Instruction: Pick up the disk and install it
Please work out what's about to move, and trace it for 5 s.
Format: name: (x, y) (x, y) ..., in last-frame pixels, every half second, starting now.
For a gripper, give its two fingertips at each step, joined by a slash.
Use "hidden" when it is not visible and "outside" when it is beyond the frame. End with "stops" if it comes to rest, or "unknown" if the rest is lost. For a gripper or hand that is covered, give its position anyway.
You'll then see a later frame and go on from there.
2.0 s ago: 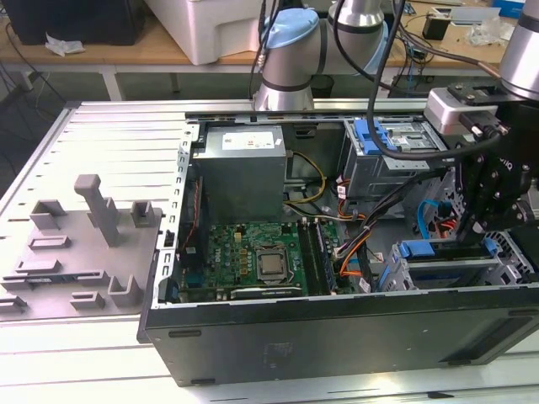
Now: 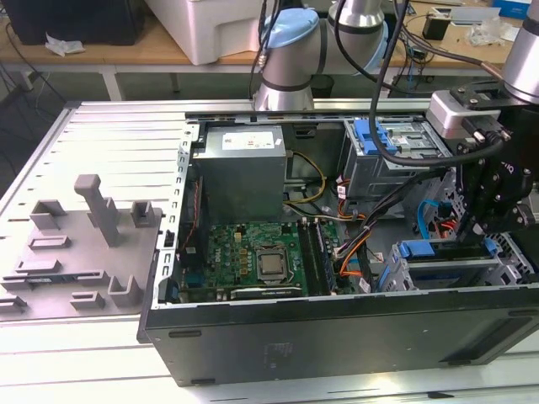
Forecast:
gripper: (467, 235)/(470, 239) (466, 235)/(469, 240) (466, 236)/(469, 240) (466, 236)/(469, 240) (467, 235)/(469, 240) (467, 235)/(469, 240) (467, 235)/(470, 240) (465, 230)/(473, 243) (462, 223)/(478, 248) (462, 221)/(479, 246) (459, 212)/(475, 237)

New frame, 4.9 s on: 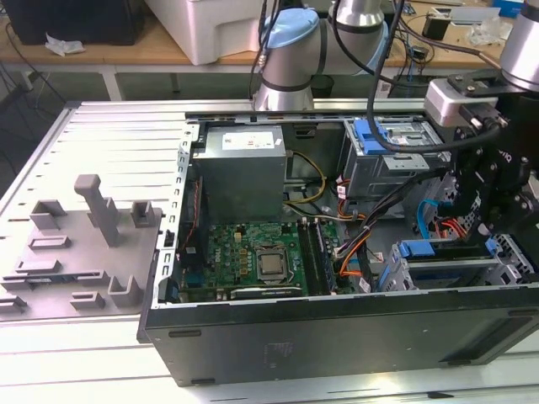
gripper: (460, 214)/(476, 239) (455, 206)/(471, 229) (452, 202)/(467, 225) (452, 202)/(467, 225) (452, 201)/(468, 224) (451, 200)/(467, 223) (449, 195)/(464, 217) stops

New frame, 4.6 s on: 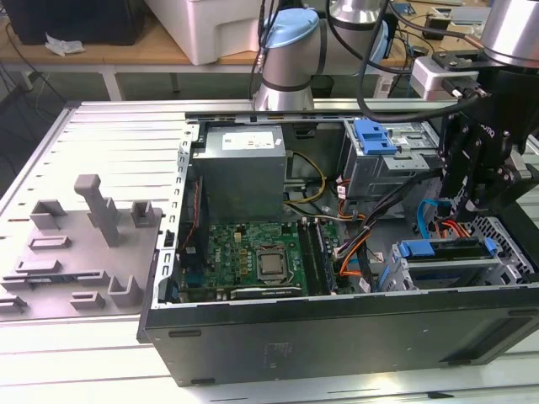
gripper: (449, 195)/(464, 217) (449, 194)/(464, 216) (448, 189)/(464, 209) (444, 192)/(461, 211) (442, 193)/(459, 212) (443, 195)/(459, 213) (443, 199)/(456, 213) (441, 200)/(454, 214) (440, 201)/(453, 214) (440, 201)/(450, 211) (440, 200)/(449, 210)

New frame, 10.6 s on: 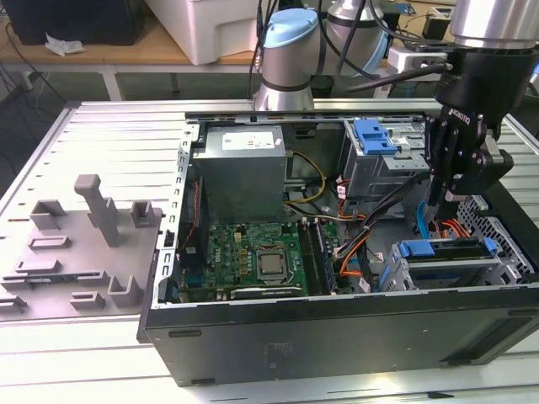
gripper: (438, 203)/(446, 213) (438, 203)/(446, 213) (440, 207)/(443, 210) (440, 207)/(443, 210) (440, 207)/(443, 210) (441, 208)/(443, 211) (441, 209)/(443, 212) (443, 212)/(446, 215) (450, 219)/(453, 222) stops

